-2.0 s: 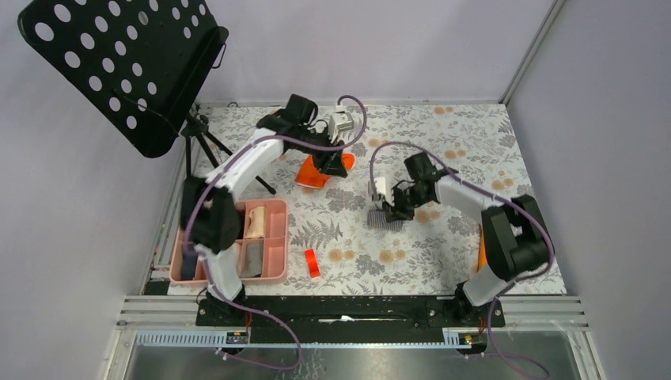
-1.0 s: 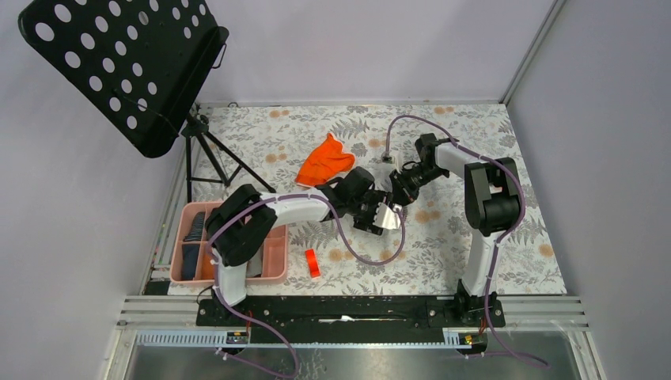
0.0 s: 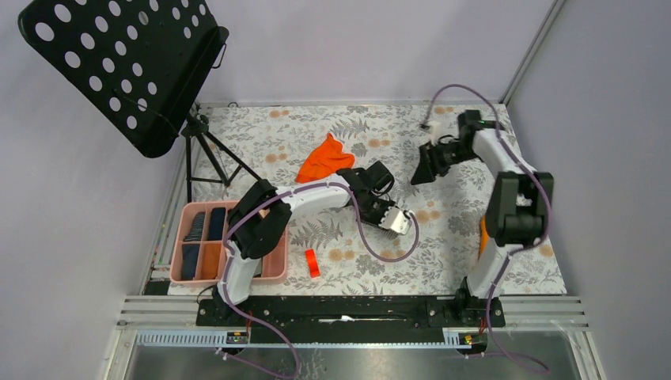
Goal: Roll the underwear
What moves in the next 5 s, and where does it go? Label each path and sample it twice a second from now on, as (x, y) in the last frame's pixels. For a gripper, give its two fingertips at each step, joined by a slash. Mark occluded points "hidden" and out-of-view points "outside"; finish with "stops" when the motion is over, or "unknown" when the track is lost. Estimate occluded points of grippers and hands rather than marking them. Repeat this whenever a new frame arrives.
grey striped underwear: (379, 218) (377, 227) (375, 233) (375, 233) (374, 231) (374, 228) (375, 228) (375, 227) stops
robot's left gripper: (380, 222)/(377, 227) (373, 226)/(373, 231) (373, 234)/(374, 237) (372, 234)/(374, 237) (346, 209)/(350, 219) (349, 212)/(350, 238) (369, 206)/(368, 232) (366, 206)/(365, 230) (371, 205)/(369, 229) (363, 209)/(360, 232) (375, 214)/(367, 237)
robot's right gripper: (411, 183)/(417, 178) (434, 215)/(447, 200) (403, 244)/(404, 224) (385, 243)/(383, 225) (383, 234)/(382, 230) stops

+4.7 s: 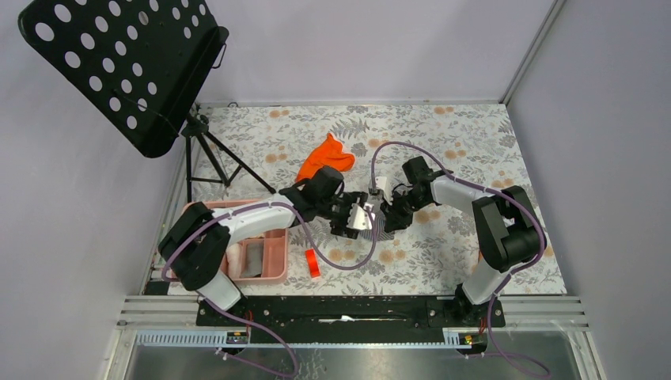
grey striped underwear: (376, 224) (377, 220) (378, 219) (369, 215) (337, 204) (299, 191) (274, 201) (274, 218) (275, 217) (275, 221) (276, 222)
robot's left gripper: (365, 209)/(359, 232) (377, 214)/(370, 236) (371, 220)/(368, 229) (364, 217)/(363, 223) (304, 190)/(307, 195) (261, 199)/(267, 201) (269, 209)/(275, 208) (270, 223)/(276, 221) (275, 226)/(280, 224) (272, 227)/(285, 224) (269, 224)/(286, 221)
robot's right gripper: (385, 230)/(386, 228) (385, 230)/(386, 227) (385, 229)/(385, 226) (397, 197)/(404, 186) (406, 184)/(418, 175) (407, 179)/(421, 172) (409, 178)/(423, 170) stops

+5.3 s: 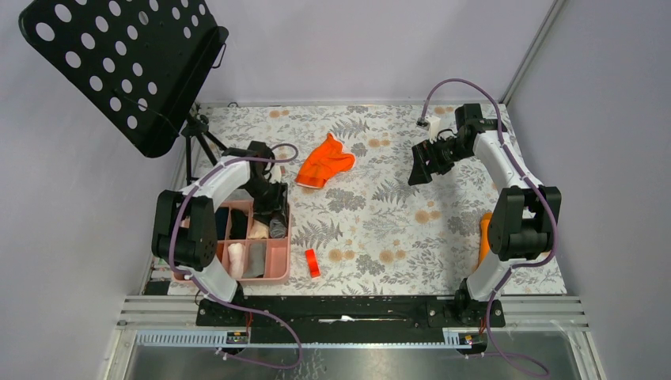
robot's left gripper: (277, 227)/(288, 226) (279, 233)/(286, 232) (274, 224)/(289, 223) (278, 199)/(286, 200) (284, 205)/(284, 205) (285, 216)/(286, 216) (296, 157)/(312, 169) (307, 163)/(321, 174) (312, 175)/(319, 181) (315, 175)/(324, 182) (317, 175)/(327, 182)
robot's right gripper: (409, 183)/(424, 173) (409, 183)/(424, 173) (409, 183)/(424, 173) (409, 183)/(424, 173) (409, 182)/(424, 173) (409, 182)/(424, 173) (416, 156)/(437, 145) (414, 163)/(436, 157) (414, 165)/(436, 159) stops

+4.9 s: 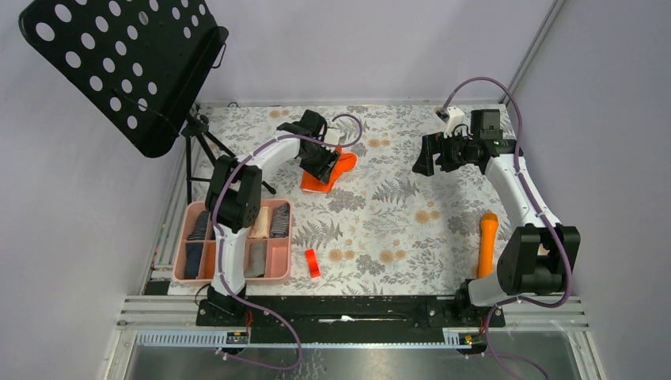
orange underwear with white trim: (327, 169) (327, 169) (326, 169) (326, 172) (320, 215) (353, 199) (374, 189) (371, 195) (368, 201) (387, 212) (389, 213)
robot's left gripper: (317, 176)/(327, 182) (320, 163)/(332, 171) (320, 176)/(328, 181) (323, 182)/(324, 182) (318, 198)/(318, 198) (363, 154)/(373, 159) (311, 146)/(324, 148) (308, 169)/(321, 169) (302, 168)/(315, 169) (308, 172)/(321, 172) (310, 177)/(323, 178)
robot's right gripper: (413, 169)/(434, 162) (413, 171)/(434, 165) (413, 172)/(434, 165) (413, 172)/(434, 165) (412, 173)/(432, 166) (410, 174)/(429, 167) (371, 191)/(377, 180) (372, 190)/(375, 185) (369, 188)/(370, 188) (402, 179)/(409, 176) (384, 189)/(395, 186)

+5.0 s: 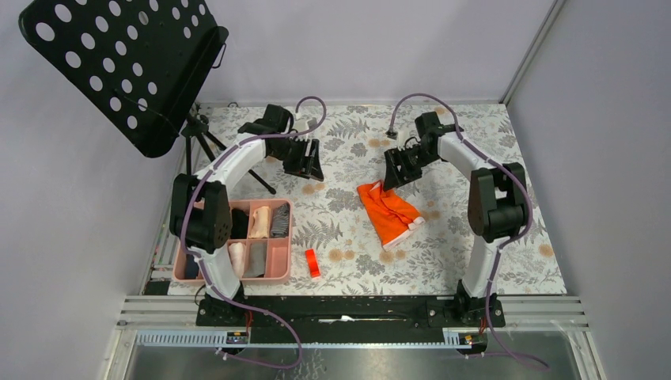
orange underwear with white trim: (389, 213) (389, 213) (389, 213) (391, 212) (393, 211) (389, 197) (382, 176) (376, 189) (375, 245) (384, 236) (384, 236)
robot's left gripper: (310, 177)/(323, 179) (311, 179)/(324, 181) (335, 182)/(348, 186) (366, 177)/(378, 180) (374, 189)/(384, 191) (378, 190)/(379, 190) (337, 158)/(337, 158) (317, 170)/(317, 171) (318, 215)/(319, 215) (331, 156)/(340, 161) (337, 188)/(340, 190)
robot's right gripper: (383, 189)/(395, 186) (378, 185)/(388, 184) (387, 186)/(387, 186) (396, 182)/(396, 182) (396, 184)/(396, 184) (398, 185)/(398, 185) (425, 157)/(425, 157) (433, 169)/(433, 169) (432, 222)/(432, 222) (428, 155)/(439, 148) (429, 200)/(432, 199)

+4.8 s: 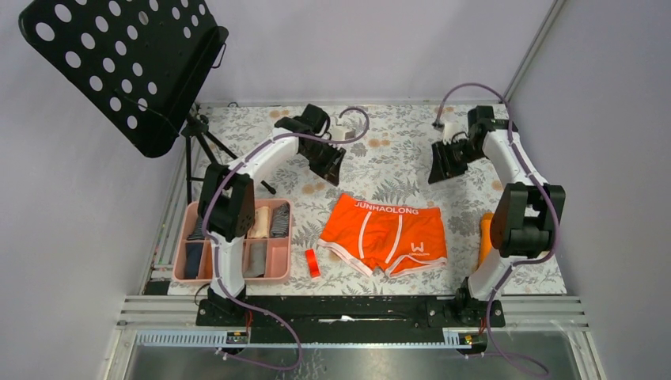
orange underwear with white trim: (384, 236) (384, 236) (384, 235) (382, 209) (382, 202) stops
robot's left gripper: (334, 181)/(337, 184) (343, 194)/(345, 195) (340, 198)/(342, 199) (328, 185)/(331, 186) (321, 165)/(333, 168) (322, 171)/(332, 172) (325, 183)/(333, 183) (330, 184)/(331, 184) stops
robot's right gripper: (428, 183)/(434, 181) (434, 213)/(436, 213) (430, 212)/(432, 212) (418, 178)/(419, 177) (413, 159)/(419, 156) (409, 166)/(427, 157) (408, 171)/(426, 163) (394, 182)/(407, 170) (339, 225)/(337, 213) (329, 233)/(326, 222) (327, 235)/(324, 227)

